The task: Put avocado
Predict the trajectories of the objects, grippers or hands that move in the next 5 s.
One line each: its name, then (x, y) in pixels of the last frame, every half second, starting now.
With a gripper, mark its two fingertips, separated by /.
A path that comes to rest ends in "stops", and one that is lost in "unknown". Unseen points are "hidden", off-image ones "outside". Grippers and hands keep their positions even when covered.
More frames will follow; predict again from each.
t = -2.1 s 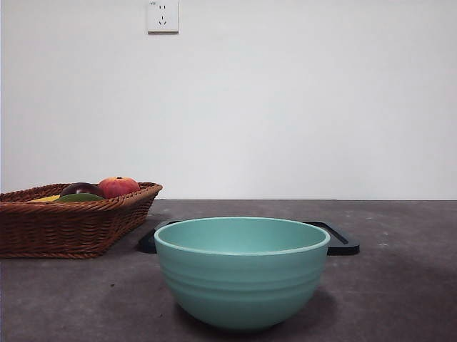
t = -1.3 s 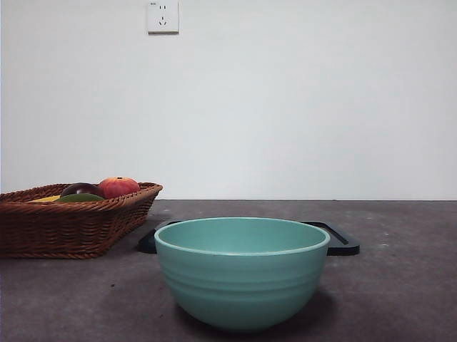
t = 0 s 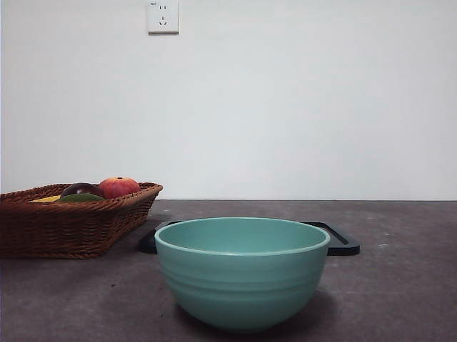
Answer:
green avocado: (79, 210) (79, 210) (79, 210) (79, 210) (78, 209) (79, 194) (119, 129) (227, 106) (248, 216) (240, 265) (239, 268)
left gripper: outside outside (2, 91)/(63, 74) (47, 200)/(106, 183) (47, 222)/(101, 214) (53, 207)/(96, 203) (92, 135)/(144, 135) (193, 118)/(259, 113) (212, 220)/(273, 231) (208, 256)/(276, 269) outside

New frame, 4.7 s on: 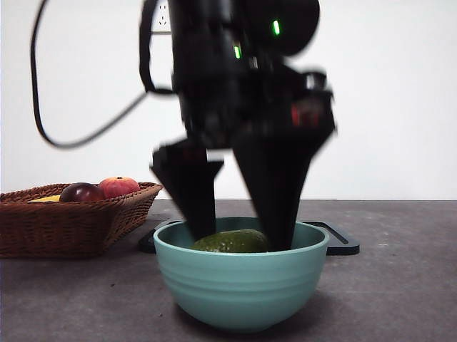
green avocado: (238, 267) (239, 268) (240, 269) (240, 269) (240, 269) (227, 253) (217, 225) (230, 213) stops
teal bowl: (242, 272) (242, 272) (242, 272) (242, 272) (242, 272) (231, 257) (222, 229) (234, 216) stops
right gripper: outside outside outside (394, 98)/(435, 135) (287, 197)/(355, 217) (271, 236)/(302, 239) (268, 216)/(274, 216) (266, 207)/(280, 208) (268, 161)/(320, 161) (312, 51)/(378, 48) (325, 0)/(391, 2)

